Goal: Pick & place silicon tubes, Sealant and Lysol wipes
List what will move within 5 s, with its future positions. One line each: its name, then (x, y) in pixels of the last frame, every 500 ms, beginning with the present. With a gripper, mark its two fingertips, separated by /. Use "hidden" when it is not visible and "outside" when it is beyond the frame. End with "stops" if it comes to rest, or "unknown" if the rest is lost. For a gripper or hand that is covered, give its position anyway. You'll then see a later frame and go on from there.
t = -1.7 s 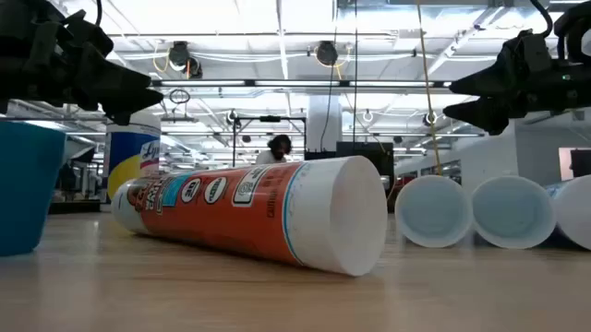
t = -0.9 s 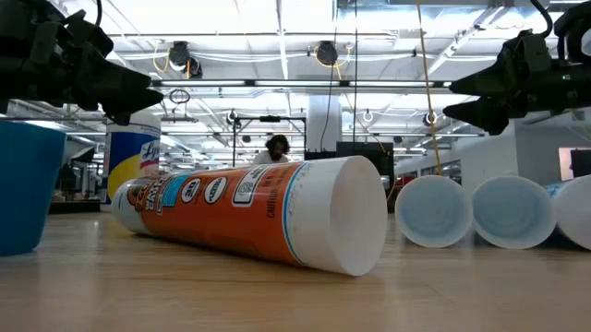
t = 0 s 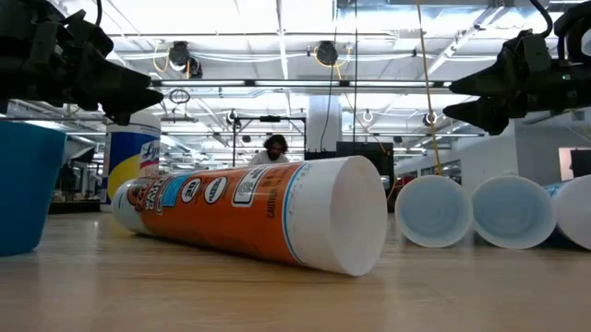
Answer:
blue silicone tube: (508, 212) (508, 212) (508, 212) (508, 212) (508, 212) (508, 212) (508, 212) (508, 212) (508, 212) (507, 212) (473, 212)
blue silicone tube: (574, 212) (574, 212) (574, 212) (574, 212) (574, 212) (574, 212) (574, 212) (574, 212) (574, 212) (572, 210) (553, 210)
robot's right gripper: (447, 105)/(443, 124) (447, 105)/(443, 124) (447, 105)/(443, 124) (447, 105)/(443, 124) (447, 104)/(443, 124) (444, 78)/(441, 107) (460, 66)/(443, 103) (450, 117)/(473, 148) (561, 161)/outside outside (541, 239)/outside

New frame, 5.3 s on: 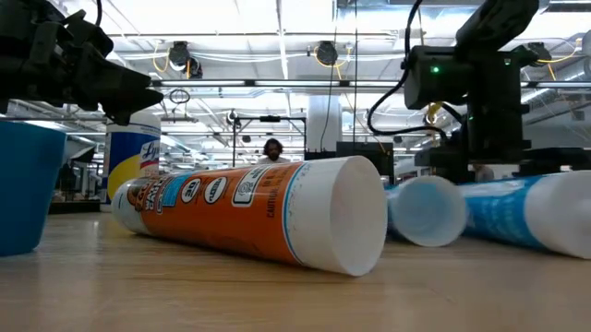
orange sealant tube: (259, 212) (249, 212) (233, 215) (235, 214) (246, 213) (253, 212) (261, 211) stops
orange sealant tube: hidden (545, 207) (478, 194) (381, 11) (413, 12) (386, 19) (363, 25) (344, 40) (337, 53) (336, 60) (334, 65)
blue silicone tube: hidden hidden hidden hidden hidden hidden hidden hidden (371, 210) (386, 210) (412, 211)
blue silicone tube: (423, 211) hidden hidden hidden hidden hidden (371, 210) (396, 211) (433, 211) (463, 211) (489, 212)
blue silicone tube: (526, 213) (469, 212) (416, 212) (392, 211) (396, 212) (424, 212) (465, 212) (509, 213) (543, 212) (560, 212) (571, 212)
robot's left gripper: (165, 98)/(153, 85) (165, 98)/(153, 85) (165, 98)/(154, 85) (165, 98)/(154, 85) (165, 98)/(154, 85) (165, 98)/(154, 85) (165, 98)/(154, 85) (165, 98)/(154, 85) (165, 98)/(154, 85) (165, 97)/(154, 83) (166, 82)/(154, 66)
robot's right gripper: (490, 237)/(545, 233) (496, 236)/(530, 233) (410, 187)/(431, 192) outside outside (371, 20)/(387, 36) (314, 7)/(321, 34) outside/(309, 23) (306, 26)/(314, 41) (311, 60)/(318, 65) (320, 31)/(318, 46)

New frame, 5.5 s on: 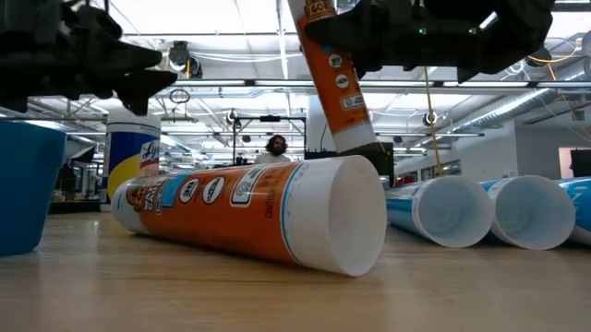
orange sealant tube: (332, 69) (316, 72) (299, 76) (268, 66) (171, 20) (53, 22) (23, 2) hidden (18, 23) hidden hidden
robot's left gripper: (179, 75)/(165, 58) (245, 48)/(241, 25) (282, 22)/(285, 7) outside outside outside outside outside outside outside outside
robot's right gripper: (302, 31)/(300, 46) (264, 53)/(268, 65) (262, 52)/(266, 64) (260, 39)/(264, 53) (259, 28)/(266, 57) (259, 33)/(267, 62) (259, 27)/(266, 60) (259, 32)/(266, 63) (260, 47)/(267, 75) (261, 64)/(269, 87) (262, 69)/(271, 91)

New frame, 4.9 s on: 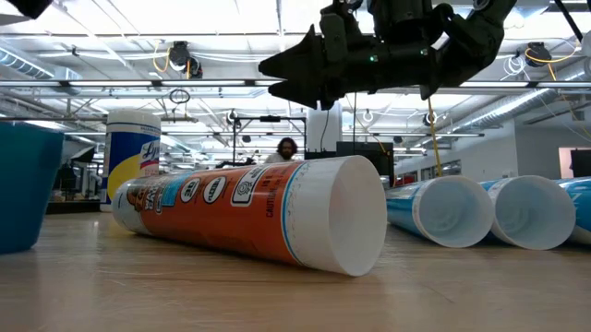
orange sealant tube: hidden hidden hidden hidden hidden hidden hidden hidden hidden (219, 166) (197, 62)
robot's left gripper: outside outside outside outside outside (51, 95)/(62, 102) (235, 95)/(247, 78) (229, 188)/(249, 185) (208, 228)/(226, 237) (188, 179)/(193, 186) (174, 89)/(180, 82)
robot's right gripper: (262, 69)/(271, 91) (262, 69)/(271, 91) (262, 70)/(271, 92) (262, 71)/(271, 93) (308, 93)/(302, 110) (301, 103)/(306, 113) (313, 83)/(325, 86) (333, 75)/(342, 81) (336, 81)/(345, 87) (337, 83)/(346, 89) (340, 90)/(350, 97)

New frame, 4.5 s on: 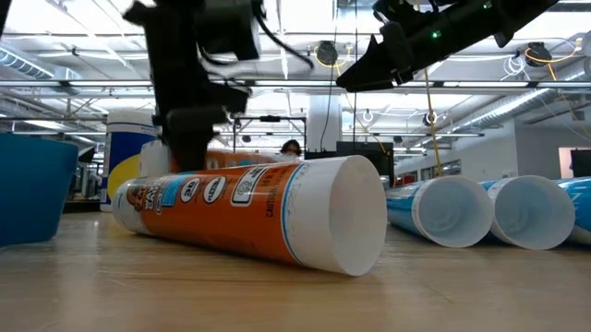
orange sealant tube: (219, 166) (197, 62) (100, 21) (141, 11) (201, 10) (255, 20) (256, 28) (261, 35) (262, 36) (256, 27) (254, 20)
robot's left gripper: (188, 179)/(193, 186) (174, 89)/(180, 82) (77, 57)/(89, 35) (111, 25)/(112, 8) (233, 27)/(229, 11) (251, 55)/(249, 45) (245, 69)/(242, 60) (221, 64)/(219, 49) (176, 68)/(176, 51) (181, 69)/(179, 44) (214, 86)/(208, 65)
robot's right gripper: (337, 83)/(346, 89) (340, 90)/(350, 97) (335, 79)/(345, 87) (318, 22)/(316, 50) outside/(301, 23) outside outside outside/(306, 0) outside outside outside

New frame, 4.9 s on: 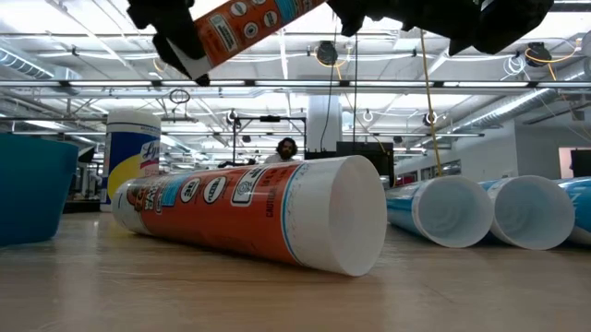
orange sealant tube: (254, 19) (254, 21) (255, 22) (192, 6) (121, 31) (62, 63) (47, 113) (33, 113) (38, 113) stops
robot's left gripper: (210, 88)/(203, 65) (246, 68)/(245, 46) (262, 49)/(261, 36) (195, 33)/(193, 10) outside outside/(16, 70) outside outside outside outside (159, 76)/(160, 71)
robot's right gripper: outside outside outside outside outside outside outside outside outside outside/(300, 29) outside/(302, 29)

